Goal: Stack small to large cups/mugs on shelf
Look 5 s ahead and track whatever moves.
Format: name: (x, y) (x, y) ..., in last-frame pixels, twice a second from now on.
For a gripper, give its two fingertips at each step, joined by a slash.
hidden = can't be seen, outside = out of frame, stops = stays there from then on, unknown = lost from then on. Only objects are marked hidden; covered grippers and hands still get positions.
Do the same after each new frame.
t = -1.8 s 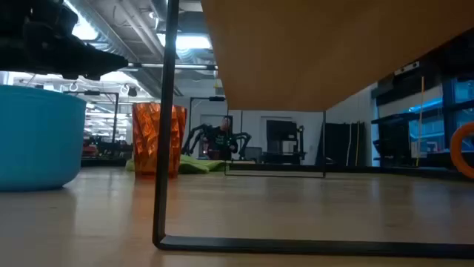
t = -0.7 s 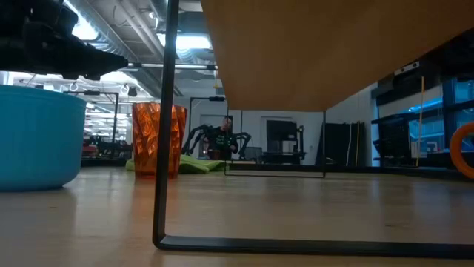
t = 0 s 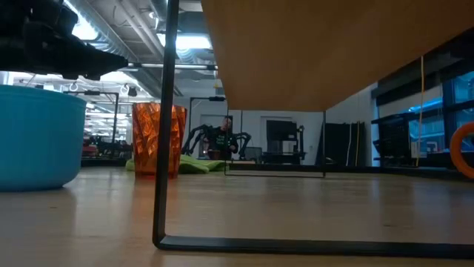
robot's left gripper: (127, 63)/(123, 61) (127, 63)/(123, 61) (117, 2)/outside outside outside (103, 8)/outside (134, 9)/(135, 3) (156, 76)/(159, 73) (151, 114)/(158, 106) (133, 86)/(136, 76) (63, 90)/(60, 75)

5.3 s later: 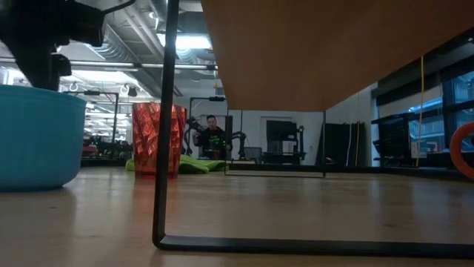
blue plastic cup: (22, 138) (22, 138) (28, 116) hidden hidden hidden hidden hidden hidden hidden hidden
robot's left gripper: (52, 105)/(44, 93) (51, 126)/(41, 121) (46, 128)/(46, 128) (140, 35)/(140, 35) (237, 43)/(237, 43) (261, 64)/(261, 63) (272, 61)/(273, 60) (273, 61)/(275, 58) (257, 47)/(260, 42) (220, 37)/(221, 32) (185, 30)/(188, 24)

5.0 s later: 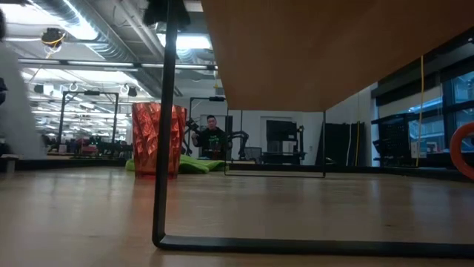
robot's left gripper: (185, 30)/(188, 24) (172, 27)/(175, 21) (165, 31)/(168, 26) (164, 46)/(166, 41) (166, 48)/(167, 43) (178, 40)/(178, 36) (177, 43)/(178, 41) (172, 48)/(173, 46) (173, 47)/(173, 46) (172, 48)/(173, 46) (168, 51)/(168, 50)

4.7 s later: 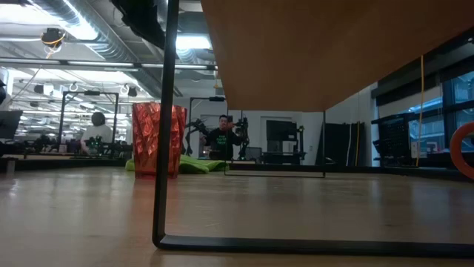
orange mug with round handle: (470, 150) (470, 150) (470, 150) (470, 150) (468, 125) (466, 100) (465, 85) hidden hidden hidden hidden
robot's right gripper: outside outside outside outside outside outside outside (357, 2)/(356, 5) (290, 18)/(289, 21) (281, 19)/(280, 22) (282, 22)/(281, 26)

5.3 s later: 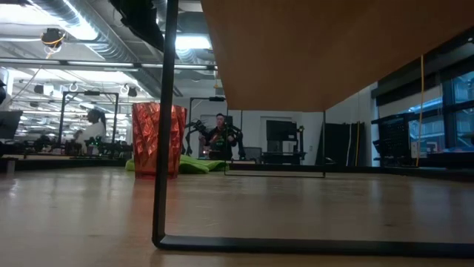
robot's left gripper: (167, 52)/(168, 51) (167, 52)/(168, 51) (167, 52)/(168, 51) (168, 52)/(168, 51) (170, 50)/(170, 48) (172, 49)/(173, 48) (172, 50)/(173, 49) (176, 44)/(175, 41) (189, 43)/(186, 38) (192, 38)/(188, 33) (216, 33)/(211, 25)
robot's right gripper: (284, 21)/(282, 30) (280, 25)/(278, 34) outside outside (248, 13)/(248, 13) outside outside outside outside (339, 3)/(339, 3) outside

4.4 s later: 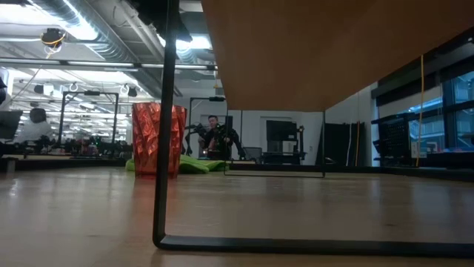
robot's left gripper: (190, 41)/(187, 36) (211, 26)/(207, 19) (233, 33)/(229, 24) (233, 33)/(231, 26) (229, 34)/(229, 34) (239, 37)/(239, 37) (239, 40)/(239, 40) (235, 48)/(235, 48) (193, 44)/(192, 42) (158, 105)/(155, 102) (161, 114)/(159, 112)

